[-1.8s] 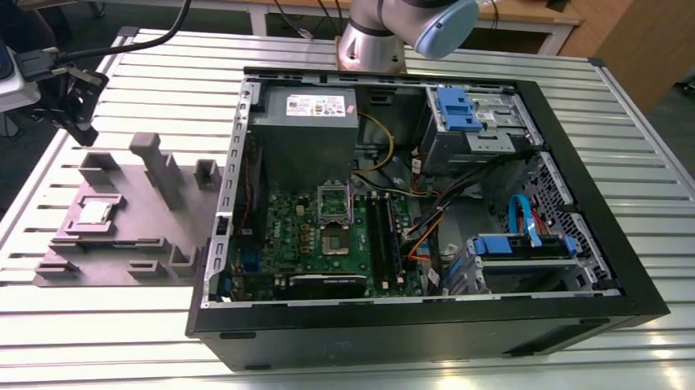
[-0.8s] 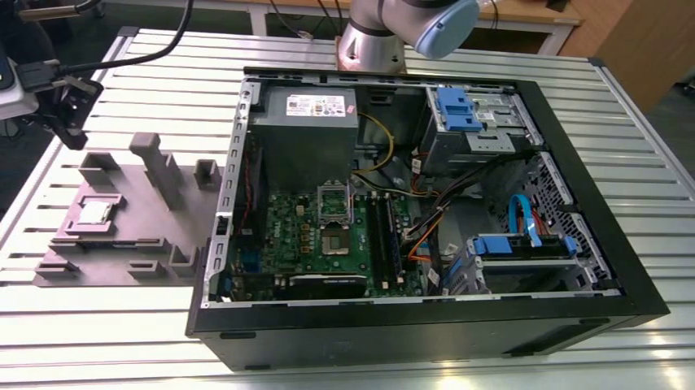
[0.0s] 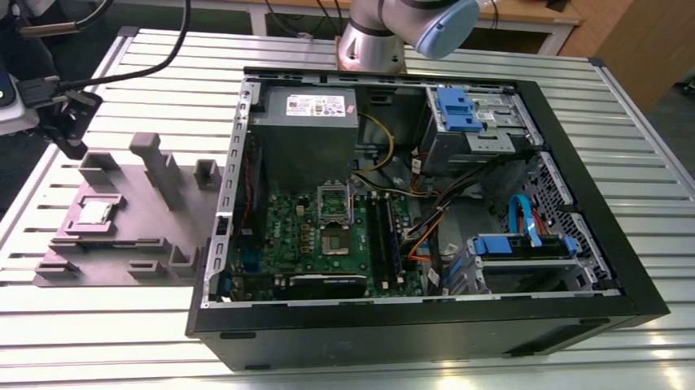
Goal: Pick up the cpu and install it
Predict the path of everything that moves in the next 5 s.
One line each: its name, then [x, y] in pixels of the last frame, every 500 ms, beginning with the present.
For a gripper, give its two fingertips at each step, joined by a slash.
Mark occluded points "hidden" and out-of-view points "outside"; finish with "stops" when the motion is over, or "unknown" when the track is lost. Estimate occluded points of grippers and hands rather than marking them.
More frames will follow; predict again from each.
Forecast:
gripper: [82, 165]/[82, 165] [82, 171]/[82, 171] [82, 175]/[82, 175] [81, 180]/[81, 180] [82, 184]/[82, 184] [83, 189]/[83, 189] [83, 193]/[83, 193] [84, 197]/[83, 197] [85, 202]/[85, 202] [88, 206]/[88, 206] [91, 210]/[91, 210]

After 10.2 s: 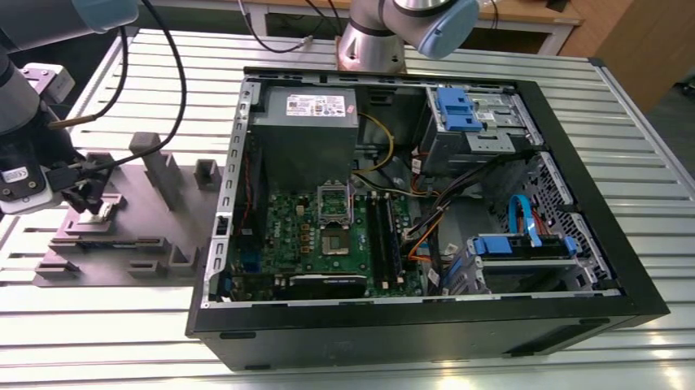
gripper: [100, 219]/[91, 218] [108, 219]/[83, 217] [112, 218]/[77, 217] [115, 219]/[75, 217] [117, 221]/[78, 219] [118, 221]/[78, 220] stops

